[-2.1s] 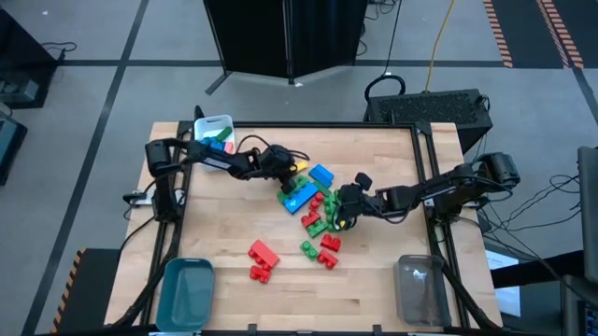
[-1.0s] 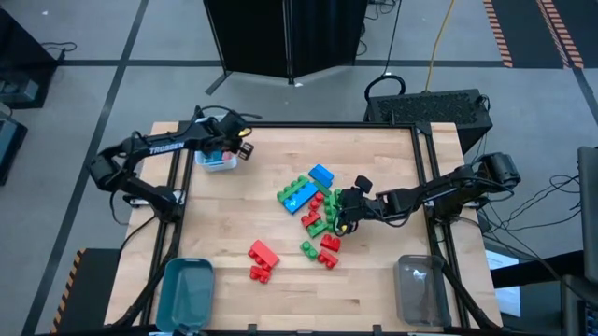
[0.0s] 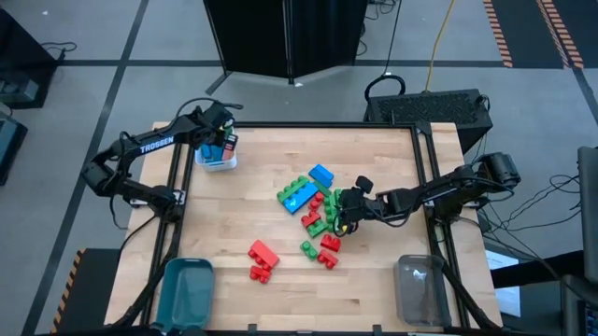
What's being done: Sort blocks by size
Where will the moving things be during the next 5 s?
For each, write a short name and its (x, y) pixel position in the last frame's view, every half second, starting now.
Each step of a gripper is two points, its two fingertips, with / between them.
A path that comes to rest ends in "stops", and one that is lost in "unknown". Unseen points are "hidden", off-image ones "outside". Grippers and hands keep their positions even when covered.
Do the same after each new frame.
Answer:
thin blue block: (323, 173) (323, 173) (323, 173) (323, 173) (324, 173) (325, 172) (326, 172) (332, 163) (334, 160) (331, 161) (324, 166)
robot's left gripper: (212, 135)/(218, 137) (223, 139)/(230, 142) (260, 147)/(266, 153) (280, 157)/(284, 164) (281, 162)/(286, 170) (283, 158)/(288, 166) (283, 158)/(288, 166) (284, 158)/(288, 166) (283, 158)/(288, 166) (283, 161)/(287, 170) (292, 170)/(295, 178)
robot's right gripper: (335, 205)/(339, 196) (335, 199)/(340, 190) (331, 179)/(335, 172) (325, 174)/(330, 168) (322, 174)/(327, 168) (329, 167)/(334, 162) (328, 173)/(333, 167) (333, 163)/(339, 157) (335, 165)/(345, 155) (336, 167)/(341, 161) (327, 172)/(328, 169)

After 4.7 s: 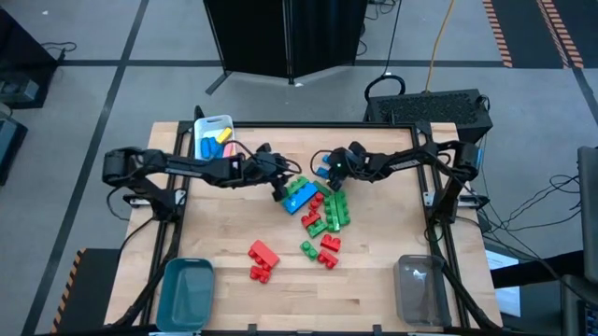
thin blue block: (330, 161) (320, 169) (314, 178) (313, 178) (311, 179) (310, 180) (309, 181) (294, 164) (273, 144) (239, 129) hidden
robot's left gripper: (290, 166)/(293, 174) (294, 170)/(296, 179) (300, 173)/(300, 183) (303, 179)/(303, 188) (304, 174)/(304, 183) (306, 172)/(306, 181) (306, 177)/(306, 182) (301, 167)/(301, 171) (267, 144)/(270, 147) (233, 137)/(238, 140) (223, 139)/(227, 140)
robot's right gripper: (333, 167)/(335, 163) (323, 173)/(325, 169) (315, 182)/(316, 178) (316, 182)/(317, 177) (317, 181)/(317, 177) (315, 182)/(315, 177) (315, 182)/(315, 177) (317, 177)/(320, 166) (322, 174)/(329, 159) (317, 178)/(323, 163) (315, 175)/(321, 159)

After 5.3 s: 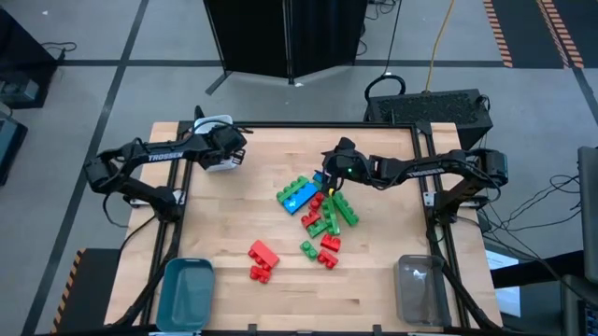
thin blue block: (322, 179) (322, 179) (325, 176) (327, 173) (325, 171) (317, 173) (309, 175) (302, 178) stops
long green brick: (346, 210) (346, 210) (349, 214) (353, 217) stops
robot's left gripper: (219, 145)/(223, 146) (218, 143)/(229, 147) (223, 137)/(235, 142) (234, 132)/(245, 138) (259, 138)/(268, 148) (278, 149)/(282, 161) (288, 160)/(289, 173) (295, 166)/(296, 179) (298, 172)/(296, 186) (299, 172)/(298, 183) (298, 176)/(298, 180)
robot's right gripper: (315, 170)/(321, 155) (320, 176)/(328, 163) (325, 186)/(332, 173) (329, 180)/(335, 169) (331, 175)/(332, 174) (320, 176)/(321, 174) (312, 177)/(313, 175) (306, 180)/(306, 178) stops

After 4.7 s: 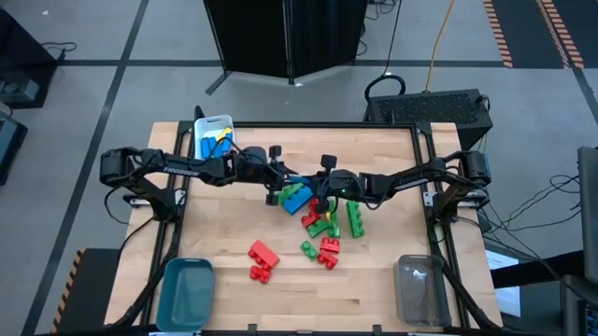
thin blue block: (299, 179) (299, 179) (299, 173) (298, 164) (248, 131) hidden hidden hidden hidden hidden hidden
robot's left gripper: (299, 174)/(298, 181) (298, 176)/(298, 180) (297, 173)/(297, 176) (292, 163)/(293, 165) (244, 133)/(245, 134) (219, 136)/(221, 137) (216, 136)/(226, 138) (237, 134)/(245, 139) (239, 133)/(248, 138) (245, 128)/(254, 133) (252, 132)/(260, 138)
robot's right gripper: (303, 181)/(303, 178) (302, 180)/(302, 178) (302, 180)/(304, 172) (308, 176)/(312, 164) (311, 174)/(316, 162) (310, 173)/(316, 161) (309, 175)/(315, 163) (317, 186)/(322, 175) (322, 192)/(326, 180) (321, 197)/(326, 185) (323, 191)/(325, 187)

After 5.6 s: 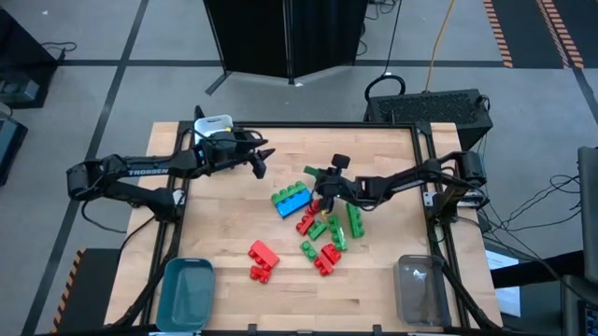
thin dark green block: (314, 173) (306, 167) (304, 165) (300, 163) (298, 162) (292, 159) (276, 152) (261, 146) hidden (216, 158) (216, 158)
robot's left gripper: (269, 142)/(275, 149) (283, 154)/(287, 160) (291, 158)/(295, 164) (293, 158)/(296, 164) (294, 157)/(296, 163) (295, 160)/(296, 161) (291, 156)/(291, 157) (258, 144)/(259, 145) (221, 141)/(223, 141) (213, 141)/(219, 142) (213, 138)/(223, 141)
robot's right gripper: (317, 175)/(318, 171) (310, 168)/(312, 164) (307, 166)/(308, 162) (304, 164)/(306, 159) (302, 164)/(303, 160) (302, 164)/(304, 159) (309, 161)/(317, 150) (303, 181)/(309, 165) (304, 180)/(309, 165) (301, 188)/(305, 173) (299, 195)/(302, 180)

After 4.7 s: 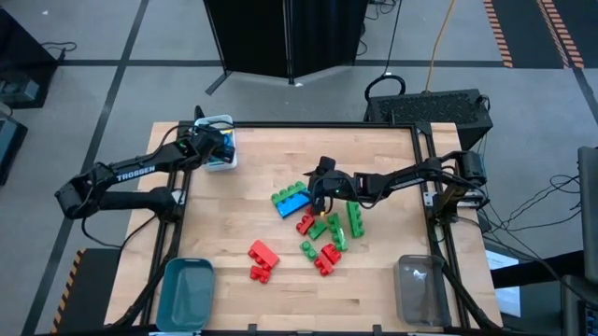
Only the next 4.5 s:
short red brick: (305, 224) (305, 224) (305, 224) (305, 224) (304, 224) (303, 223) (297, 216) (294, 210) hidden (305, 214)
robot's left gripper: (211, 140)/(221, 143) (218, 137)/(228, 140) (244, 138)/(252, 145) (252, 143)/(259, 150) stops
robot's right gripper: (300, 191)/(303, 176) (297, 196)/(301, 180) (298, 201)/(302, 185) (302, 204)/(304, 189) (302, 214)/(302, 198) (299, 208)/(298, 194) (304, 200)/(303, 192) (299, 195)/(299, 191) (300, 195)/(300, 192) (308, 190)/(308, 190)

